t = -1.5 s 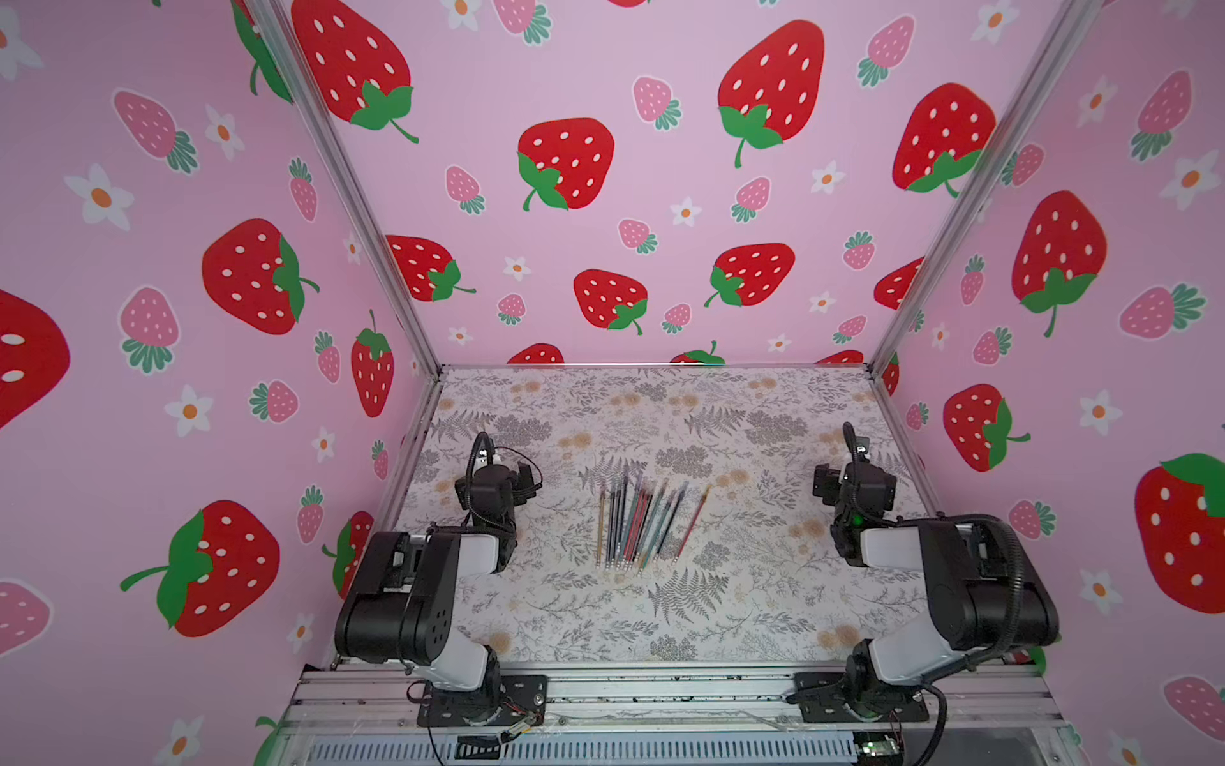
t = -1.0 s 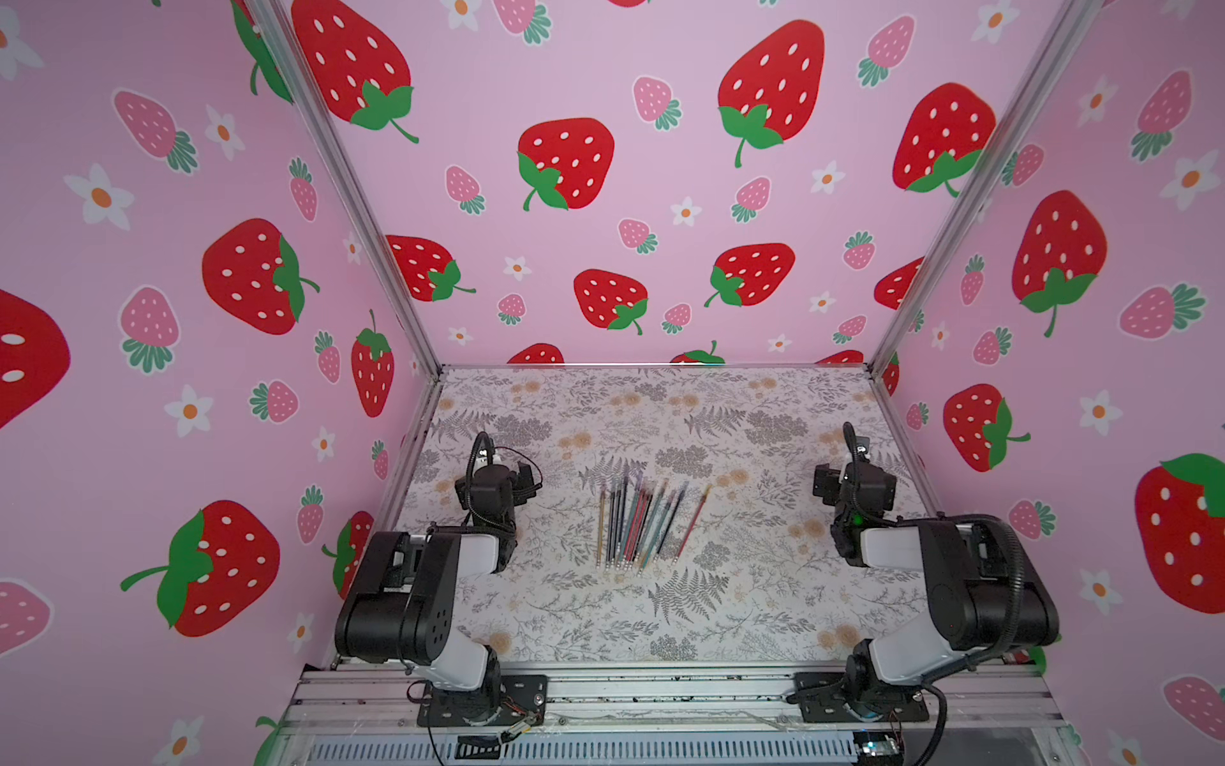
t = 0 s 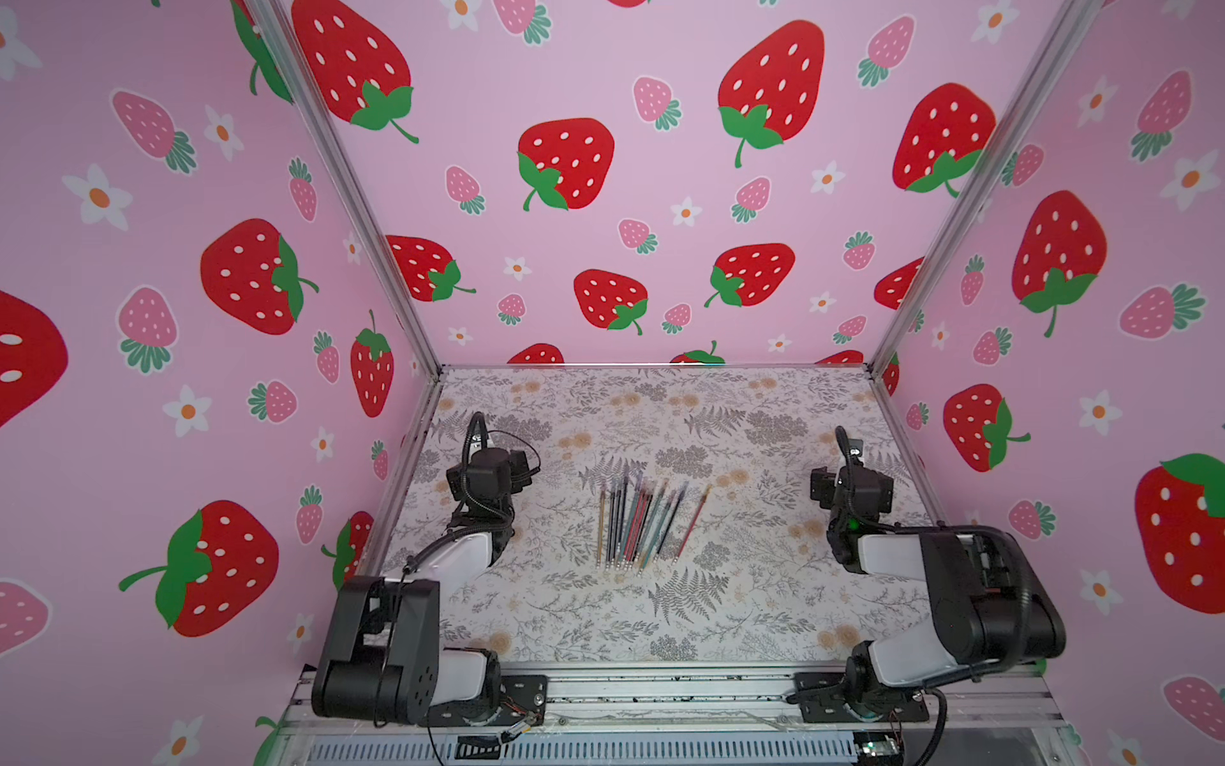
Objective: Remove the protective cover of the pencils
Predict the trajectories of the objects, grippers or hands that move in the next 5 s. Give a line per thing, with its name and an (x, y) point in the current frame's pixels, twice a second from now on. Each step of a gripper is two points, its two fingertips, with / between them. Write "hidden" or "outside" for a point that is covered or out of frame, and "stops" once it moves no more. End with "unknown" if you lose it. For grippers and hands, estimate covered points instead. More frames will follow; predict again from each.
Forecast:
robot's left gripper: (462, 464)/(509, 451) (464, 459)/(510, 443) (452, 498)/(488, 462) (454, 524)/(488, 491) stops
robot's right gripper: (825, 469)/(876, 475) (841, 418)/(894, 435) (834, 448)/(880, 470) (804, 455)/(839, 471) (686, 475)/(711, 475) (621, 488)/(641, 486) (597, 501)/(613, 499) (579, 526)/(598, 522) stops

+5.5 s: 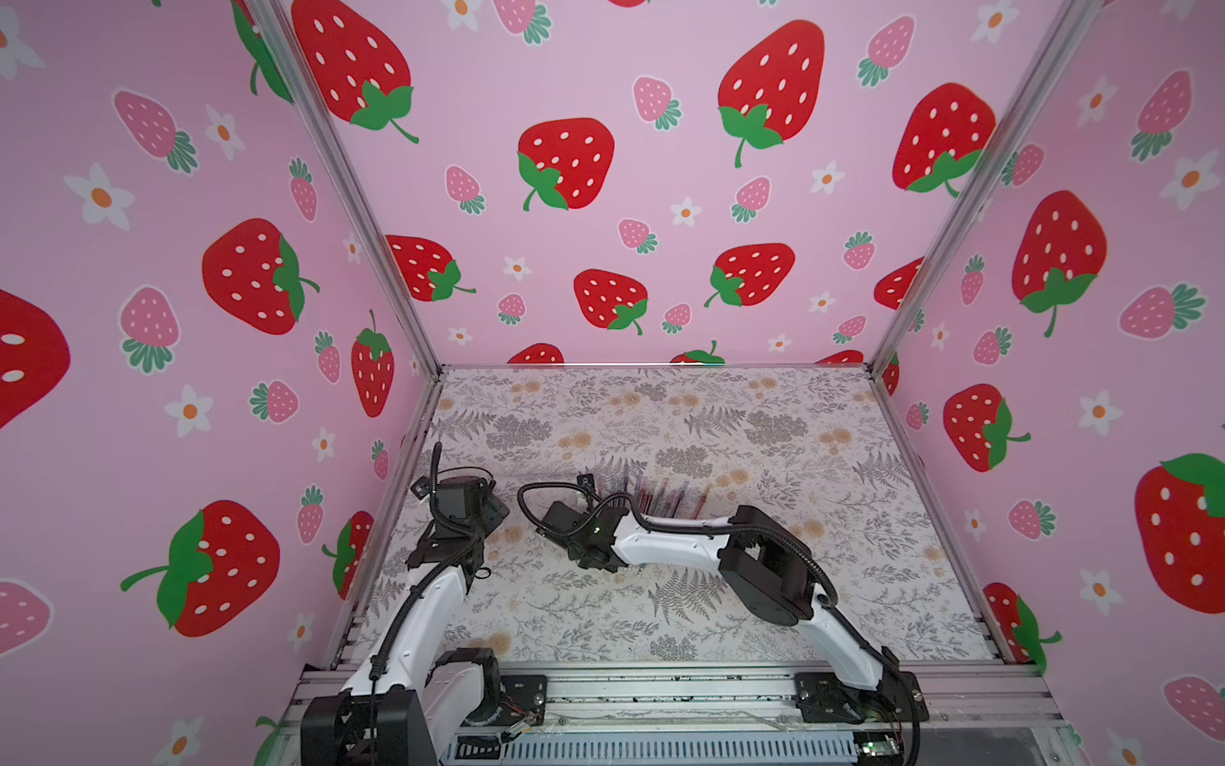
yellow pencil: (601, 525) (601, 525) hidden hidden hidden (593, 556) (593, 553) hidden hidden hidden (591, 555)
robot's left gripper: (456, 529)/(488, 498) (456, 529)/(488, 498) (456, 529)/(488, 498) (456, 529)/(488, 498) (456, 529)/(488, 498) (456, 530)/(488, 498) (467, 527)/(496, 496) (492, 516)/(518, 492) (518, 519)/(539, 497) (552, 522)/(571, 506) (560, 522)/(576, 509)
robot's right gripper: (585, 530)/(601, 527) (586, 531)/(596, 529) (589, 540)/(594, 539) (587, 557)/(592, 556) (589, 561)/(598, 557) (592, 552)/(594, 551) (591, 548)/(594, 548) (599, 552)/(601, 551) (598, 553)/(600, 552) stops

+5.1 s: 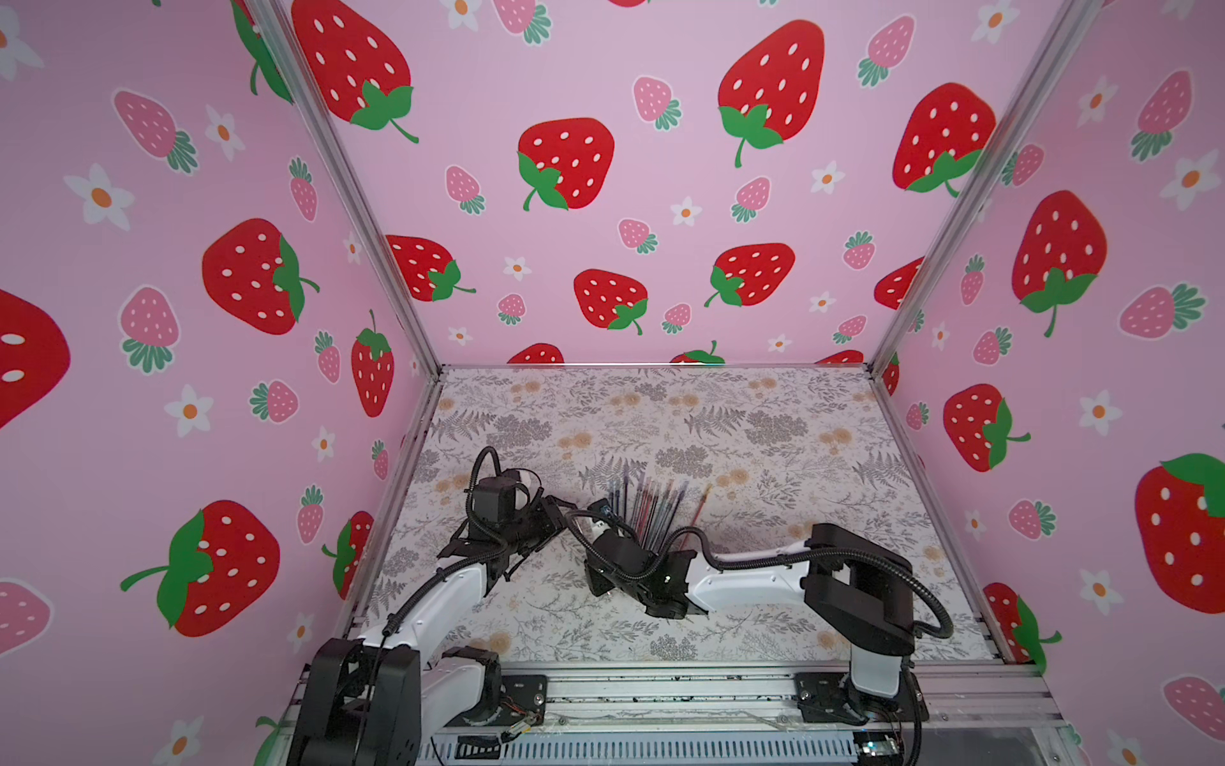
robot's left gripper: (561, 519)/(576, 507) (568, 508)/(574, 504) (569, 507)/(572, 505) (569, 507)/(572, 505) (567, 505)/(570, 503) (564, 500)/(566, 498) (560, 498)/(563, 496) (531, 477)/(533, 475) (511, 473)/(514, 470) (511, 477)/(514, 474) (512, 482)/(515, 480)

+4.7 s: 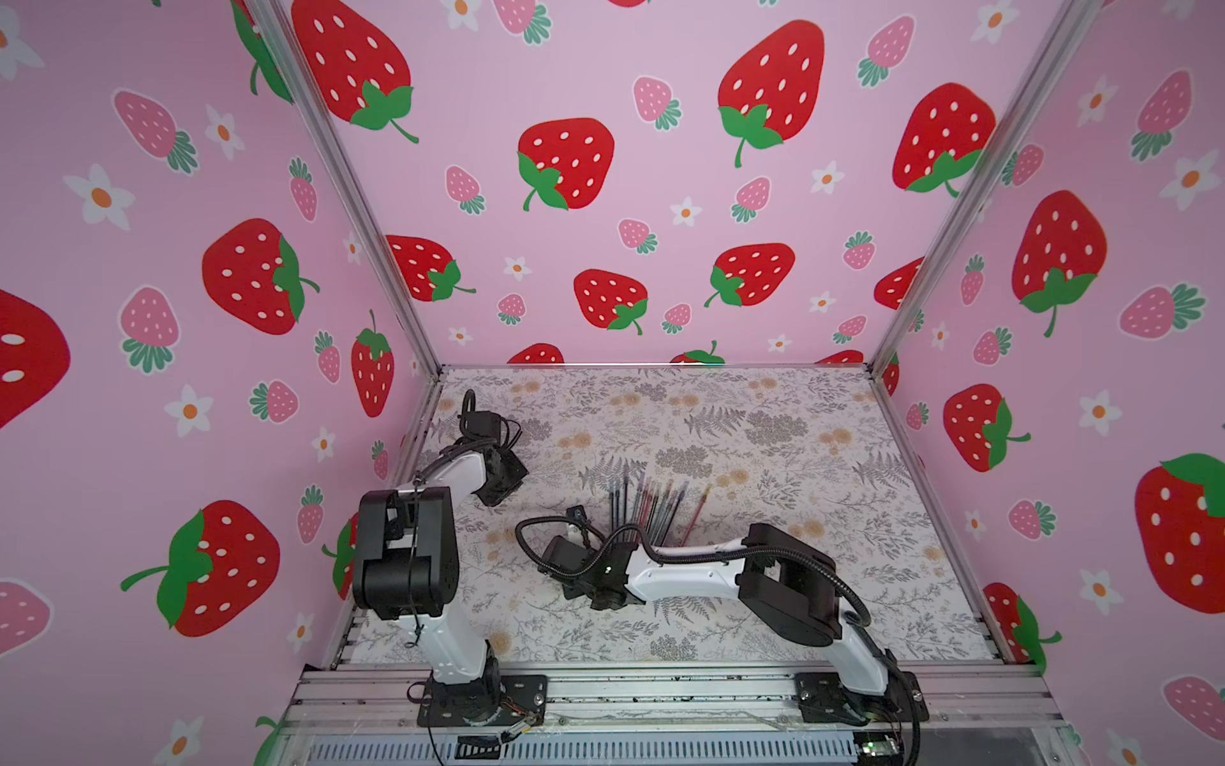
robot's left gripper: (513, 482)/(516, 479) (511, 485)/(514, 482) (511, 487)/(514, 484) (516, 484)/(519, 482) (525, 482)/(531, 478) (526, 482)/(533, 477) (523, 467)/(535, 460) (515, 475)/(529, 466) stops
robot's right gripper: (577, 564)/(581, 563) (578, 564)/(581, 563) (575, 564)/(584, 562) (572, 556)/(587, 550) (610, 521)/(623, 519) (613, 528)/(627, 525) (610, 527)/(622, 525) (608, 526)/(617, 524) stops

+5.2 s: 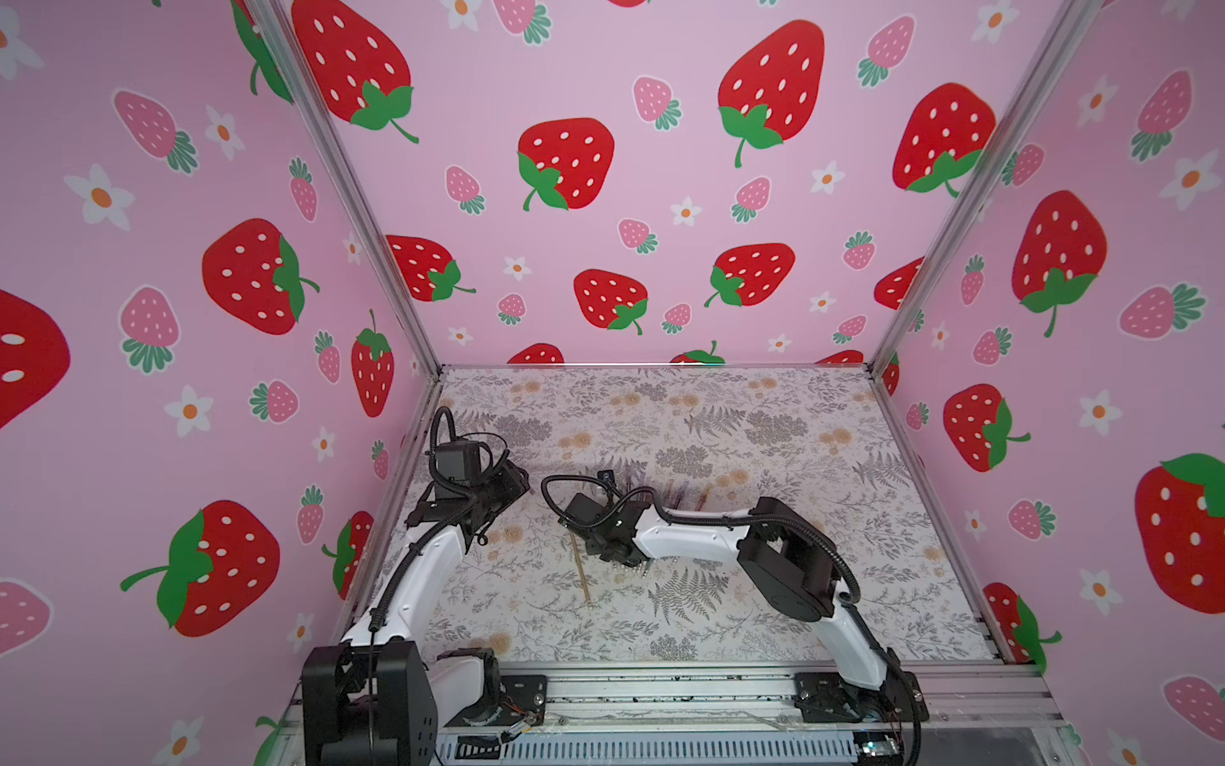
robot's left gripper: (506, 488)/(526, 471) (506, 493)/(524, 476) (504, 497)/(523, 480) (518, 493)/(536, 476) (550, 500)/(567, 485) (561, 499)/(578, 485) (563, 502)/(581, 490) (509, 494)/(526, 477) (492, 500)/(508, 482) stops
robot's right gripper: (607, 529)/(610, 528) (608, 537)/(610, 536) (605, 544)/(607, 544) (609, 540)/(611, 539) (620, 543)/(622, 543) (611, 540)/(613, 540) (604, 535)/(605, 535) (582, 528)/(592, 523) (578, 540)/(589, 532) (575, 546)/(585, 539) (597, 551)/(599, 549)

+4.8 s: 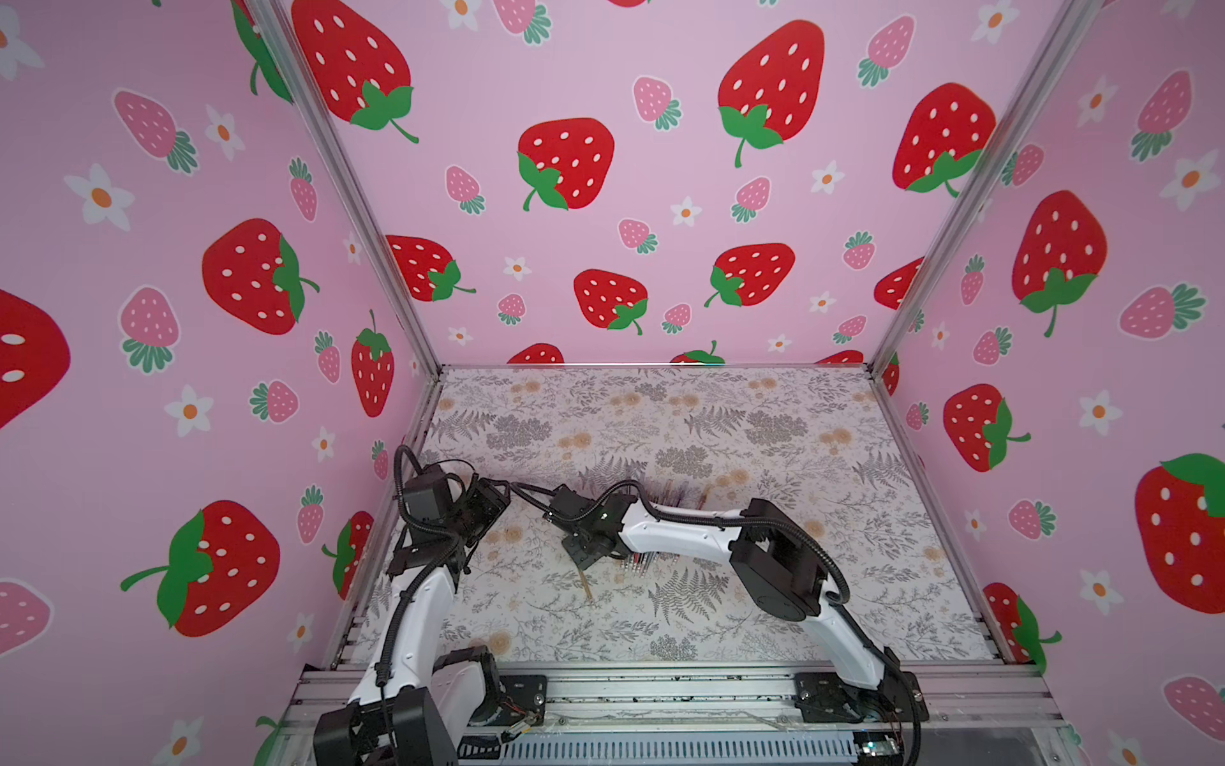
robot's left gripper: (492, 501)/(507, 483) (495, 502)/(510, 484) (496, 501)/(511, 483) (496, 501)/(511, 483) (498, 501)/(513, 483) (507, 502)/(520, 485) (551, 508)/(566, 493) (562, 499)/(576, 486) (570, 495)/(575, 489) stops

